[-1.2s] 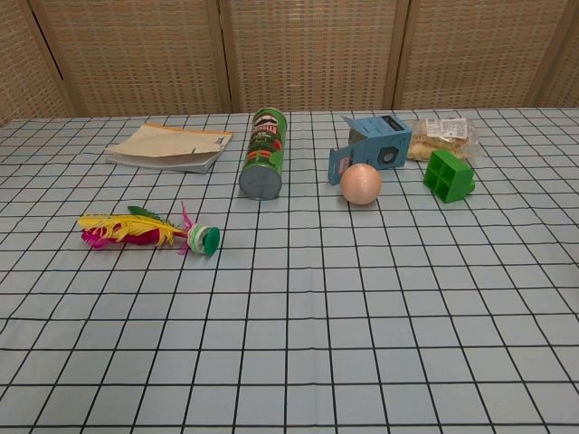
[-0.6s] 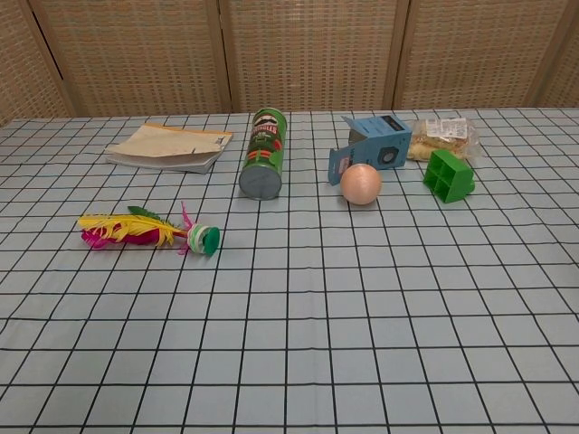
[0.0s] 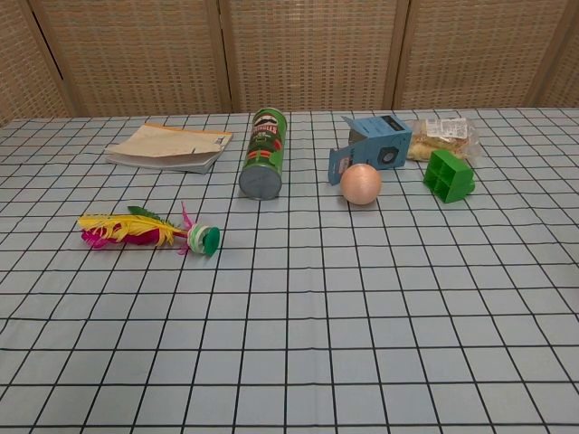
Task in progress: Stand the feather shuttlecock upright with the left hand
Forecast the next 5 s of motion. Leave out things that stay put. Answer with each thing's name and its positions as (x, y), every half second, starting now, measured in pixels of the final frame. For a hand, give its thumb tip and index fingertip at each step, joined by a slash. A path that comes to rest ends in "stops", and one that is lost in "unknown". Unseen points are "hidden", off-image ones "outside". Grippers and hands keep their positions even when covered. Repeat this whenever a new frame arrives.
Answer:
colorful feather shuttlecock: (149, 231) (149, 231) (149, 231) (149, 231) (151, 233) (152, 233) (151, 225) (144, 193) (125, 165) (143, 174) (147, 178)
left robot hand: outside (36, 191)/(59, 161) (74, 212)/(94, 186) (106, 231)/(122, 207) (114, 237)/(125, 217) (117, 238)/(123, 220) (114, 228)/(118, 212) (107, 187)/(110, 172) (104, 142)/(111, 125) (111, 146)/(116, 133) (116, 152)/(121, 140)

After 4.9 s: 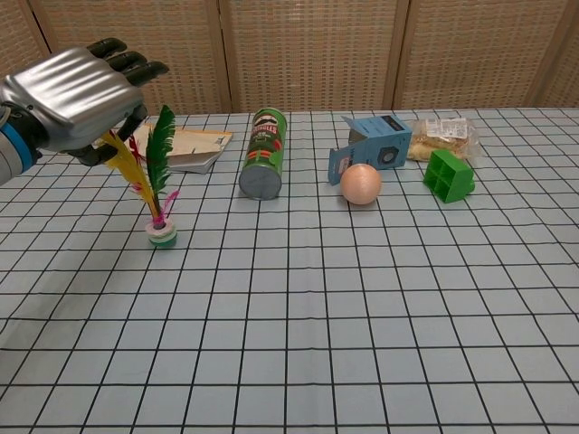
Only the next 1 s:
left robot hand: (116, 150)/(120, 138) (118, 157)/(123, 145) (108, 139)/(158, 87)

